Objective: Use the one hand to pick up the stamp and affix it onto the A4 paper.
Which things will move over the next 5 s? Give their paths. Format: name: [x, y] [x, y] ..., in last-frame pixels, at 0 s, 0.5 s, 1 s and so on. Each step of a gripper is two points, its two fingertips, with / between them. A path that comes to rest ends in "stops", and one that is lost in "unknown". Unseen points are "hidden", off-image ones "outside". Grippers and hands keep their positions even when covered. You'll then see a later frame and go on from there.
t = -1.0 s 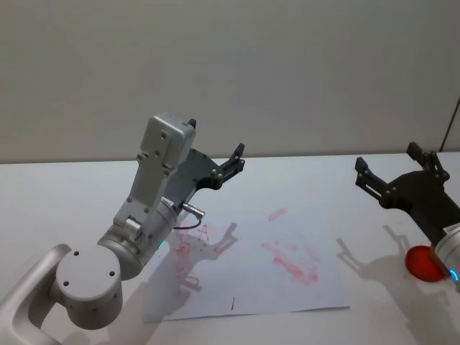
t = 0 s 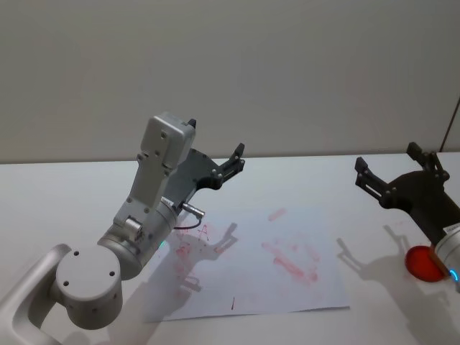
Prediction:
wooden block stamp: [443, 258] [443, 258] [443, 258] [443, 258] [443, 258] [443, 258] [443, 258] [434, 249] [426, 240] [387, 232] [329, 225]
robot's right gripper: [359, 165]/[407, 150] [366, 167]/[415, 152] [406, 199]/[456, 186] [431, 233]/outside [432, 258]/outside [422, 266]/outside [423, 262]/[453, 250] [432, 258]/[442, 254] [425, 248]/[436, 244] [386, 222]/[395, 217] [323, 217]/[332, 211]

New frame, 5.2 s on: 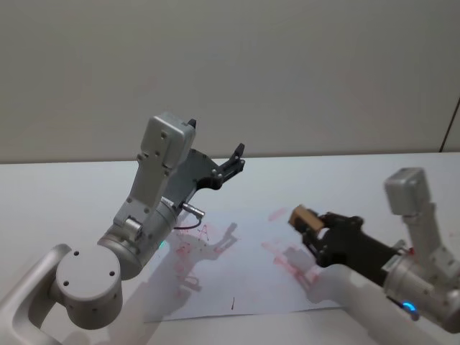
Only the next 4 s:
wooden block stamp: [306, 222] [284, 253] [279, 264] [273, 240] [304, 195] [359, 190] [423, 212] [432, 236] [433, 252]
robot's right gripper: [297, 225]/[305, 219] [272, 255]/[279, 249] [272, 269]/[279, 262] [264, 248]/[271, 241] [285, 188]/[294, 183] [357, 181]/[367, 176] [413, 212]/[424, 208] [425, 238]/[435, 234] [424, 251]/[434, 247]

